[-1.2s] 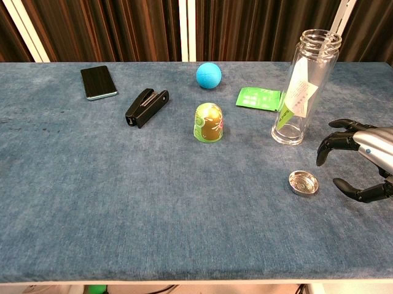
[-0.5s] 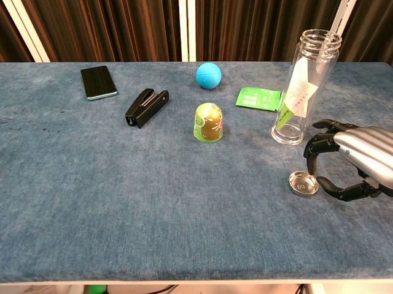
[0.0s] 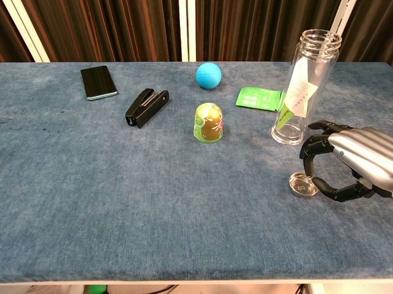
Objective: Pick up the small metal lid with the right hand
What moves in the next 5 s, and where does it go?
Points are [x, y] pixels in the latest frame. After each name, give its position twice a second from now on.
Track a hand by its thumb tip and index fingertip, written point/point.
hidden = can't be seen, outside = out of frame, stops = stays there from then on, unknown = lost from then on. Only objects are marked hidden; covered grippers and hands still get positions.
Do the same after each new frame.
small round metal lid: [303, 185] [303, 188] [310, 141] [322, 79] [347, 5] [335, 23] [329, 37] [323, 38] [323, 40] [321, 42] [320, 44]
right robot hand: [313, 179]/[309, 176] [308, 179]/[306, 177] [321, 129]/[316, 126] [335, 75]/[328, 71] outside [341, 6]/[338, 4] [335, 20]/[333, 20] [329, 21]/[326, 22] [329, 24]/[327, 25] [333, 29]/[333, 16] [340, 38]/[338, 7]

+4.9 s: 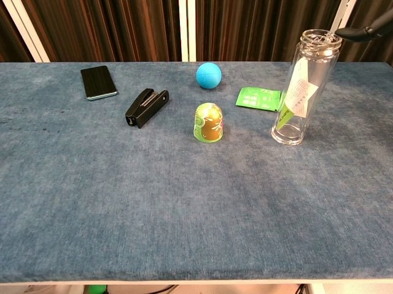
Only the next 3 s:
right robot hand: [336, 32]/[340, 1] [354, 61]/[332, 31] [345, 74]/[328, 43] [345, 77]/[332, 44] [341, 81]/[329, 45] [341, 81]/[328, 45] [350, 67]/[333, 32]

